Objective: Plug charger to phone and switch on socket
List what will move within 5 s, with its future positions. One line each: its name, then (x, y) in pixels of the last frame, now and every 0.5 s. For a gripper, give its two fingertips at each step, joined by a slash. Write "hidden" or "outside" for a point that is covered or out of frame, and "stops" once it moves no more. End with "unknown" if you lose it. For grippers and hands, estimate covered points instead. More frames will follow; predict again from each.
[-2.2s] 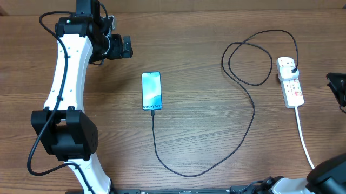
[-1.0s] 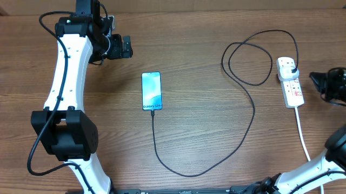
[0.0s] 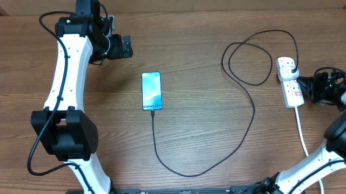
robot's right gripper: (298, 79)/(298, 79) (297, 80)/(297, 80) (296, 80)/(296, 80) (293, 82)/(293, 82) (301, 88)/(301, 88) (327, 69)/(328, 72) (279, 87)/(297, 100) (277, 93)/(296, 107) (269, 97)/(290, 95) (255, 93)/(278, 80) (246, 85)/(274, 78)

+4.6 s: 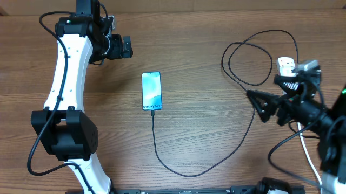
robot's left gripper: (106, 57)/(131, 53) (106, 57)/(131, 53) (106, 57)/(131, 53) (106, 57)/(131, 53) (106, 57)/(131, 53) (106, 57)/(131, 53) (106, 57)/(131, 53) (106, 57)/(131, 53) (106, 57)/(131, 53) (102, 64)/(129, 61) (101, 106)/(129, 103)
robot's right gripper: (249, 92)/(273, 78) (246, 86)/(274, 79) (247, 97)/(275, 92) (248, 105)/(275, 102) (249, 107)/(277, 106) (248, 108)/(274, 108) stops

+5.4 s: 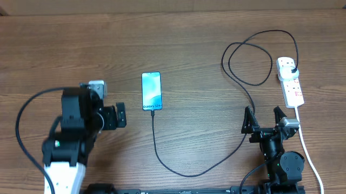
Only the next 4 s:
robot's left gripper: (94, 110)/(123, 108) (94, 106)/(123, 105) (94, 107)/(124, 111) (95, 112)/(124, 115) stops

